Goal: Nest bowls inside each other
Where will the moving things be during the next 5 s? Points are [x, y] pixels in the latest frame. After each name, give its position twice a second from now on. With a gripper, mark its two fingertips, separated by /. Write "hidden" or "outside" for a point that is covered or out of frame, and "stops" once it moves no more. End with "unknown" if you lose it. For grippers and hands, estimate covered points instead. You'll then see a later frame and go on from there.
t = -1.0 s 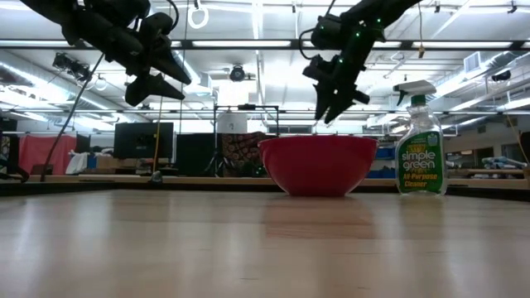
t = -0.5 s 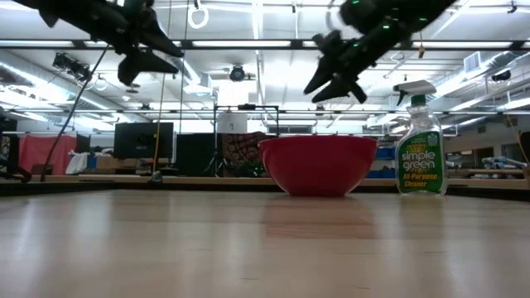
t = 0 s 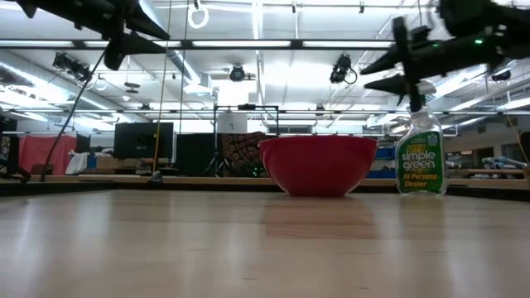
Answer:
robot's left gripper: [165, 51]/[169, 38] [165, 76]/[168, 63] [134, 102]/[138, 89] [134, 117]/[139, 104] [130, 128]/[137, 116] stops
robot's right gripper: [356, 76]/[361, 88] [398, 55]/[398, 69] [417, 58]/[417, 71] [430, 59]/[431, 69] [405, 101]/[407, 111] [401, 108]/[404, 117] stops

